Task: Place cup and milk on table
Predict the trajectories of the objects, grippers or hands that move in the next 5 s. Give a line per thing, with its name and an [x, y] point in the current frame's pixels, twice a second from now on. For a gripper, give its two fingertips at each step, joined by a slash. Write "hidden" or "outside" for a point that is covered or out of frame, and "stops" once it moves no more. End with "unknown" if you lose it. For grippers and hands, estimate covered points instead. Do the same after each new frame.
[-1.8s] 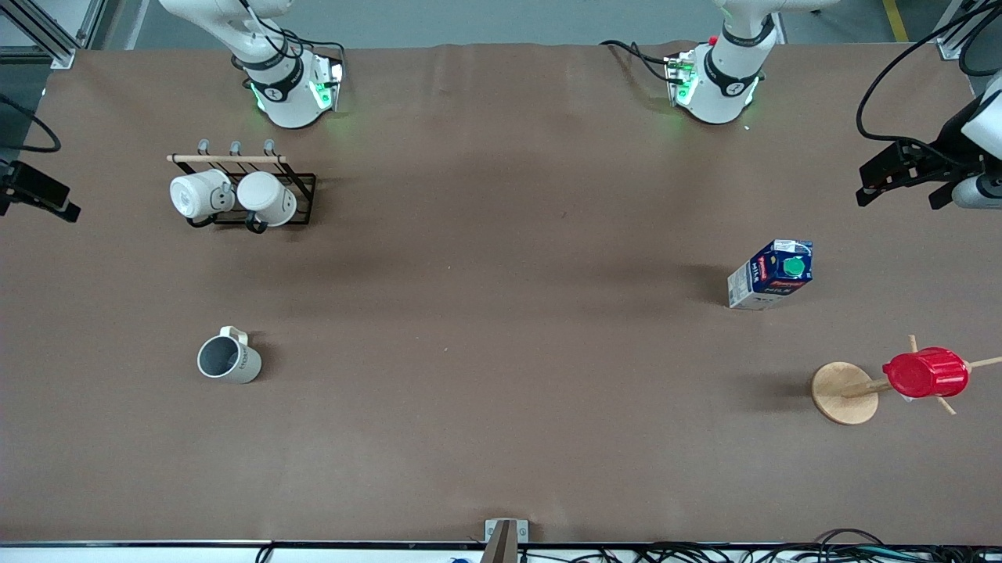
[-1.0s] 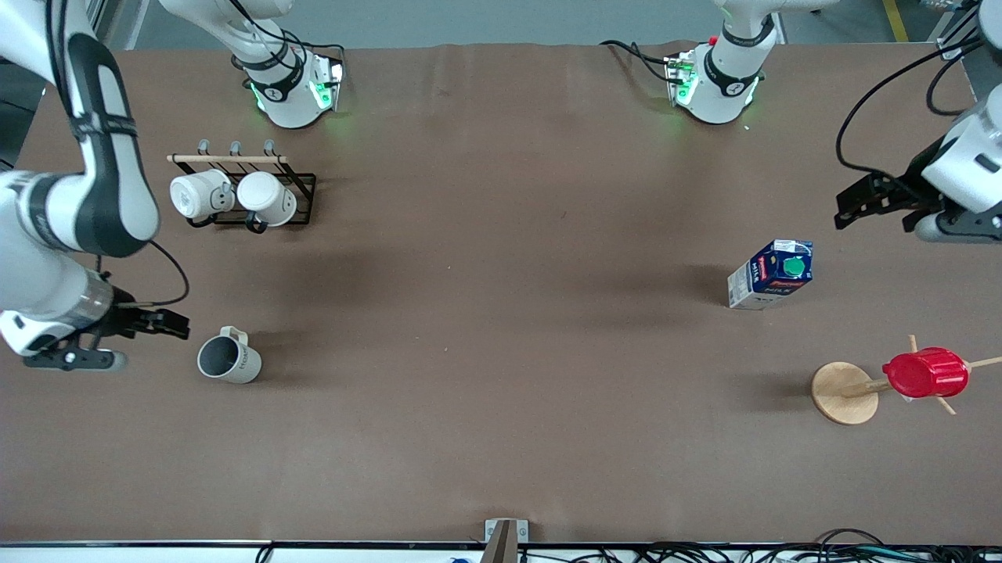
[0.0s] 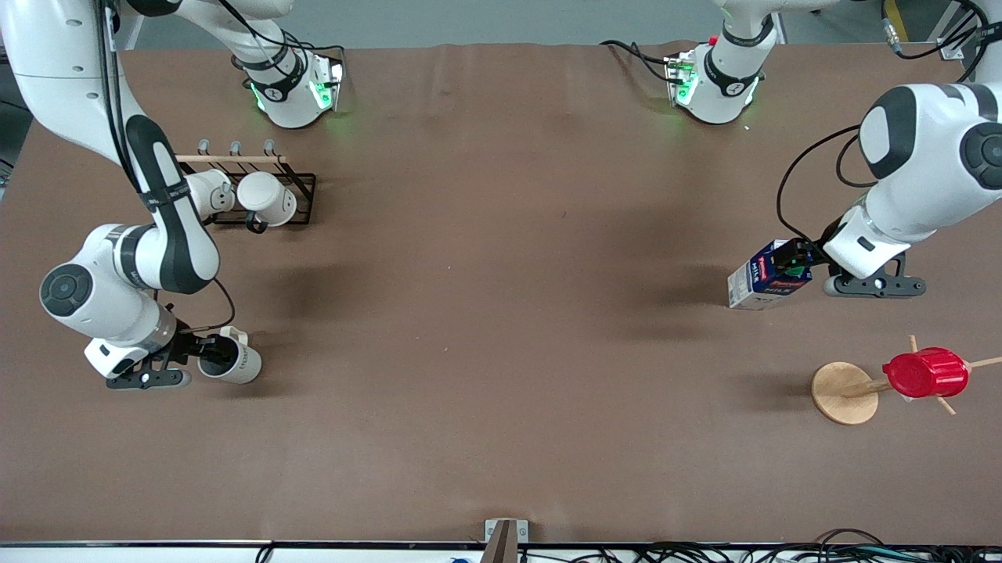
grey-white mug: [229, 357] [235, 356] [263, 349] [393, 312] [459, 302] [491, 295] stops
blue and white milk carton: [770, 275] [770, 275] [770, 275] [770, 275] [770, 275] [770, 275] [768, 283] [764, 296] [703, 304] [583, 308] [550, 299]
robot's left gripper: [779, 271]/[829, 272] [773, 272]/[821, 273] [778, 269]/[826, 270] [780, 270]/[828, 270] [775, 269]/[822, 269] [772, 266]/[818, 266] [768, 265]/[812, 265] [778, 273]/[807, 274] [713, 292]/[744, 296] [580, 289]/[608, 292] [539, 289]/[567, 290]
robot's right gripper: [184, 360]/[224, 357] [211, 361]/[217, 361] [241, 350]/[243, 350] [377, 307]/[379, 308] [454, 292]/[455, 292] [472, 291]/[476, 292] [458, 292]/[484, 299] [341, 287]/[390, 303] [103, 251]/[161, 262] [8, 194]/[72, 201] [17, 198]/[82, 204]

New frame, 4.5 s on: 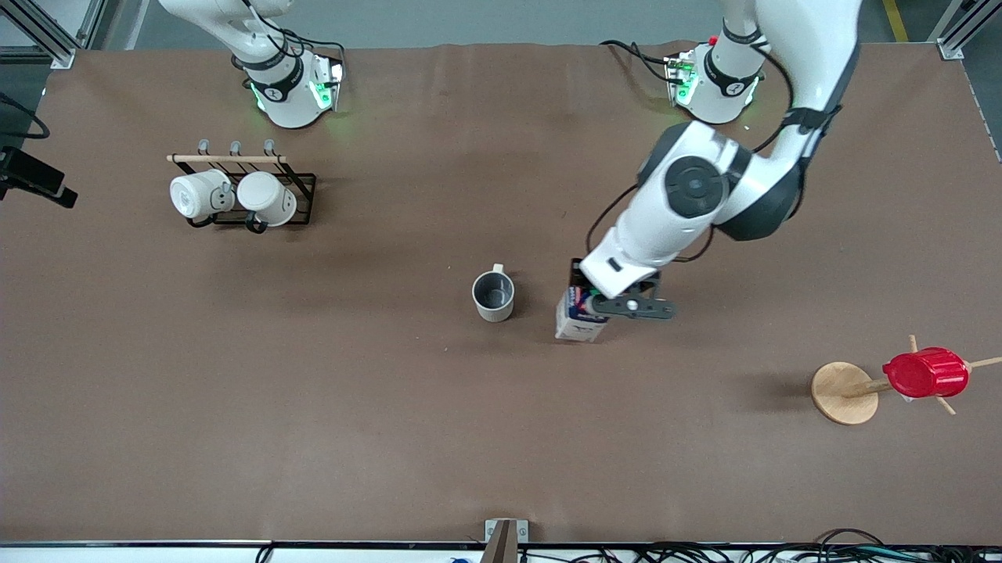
blue and white milk carton: [584, 308] [550, 299] [546, 291] stops
robot's left gripper: [581, 290]/[610, 292] [539, 289]/[567, 290] [541, 281]/[568, 283] [535, 276]/[562, 276] [540, 280]/[569, 281] [535, 282]/[563, 283] [527, 280]/[566, 282] [540, 287]/[591, 287] [635, 295]/[692, 290] [719, 280]/[781, 278] [787, 232]/[854, 234]

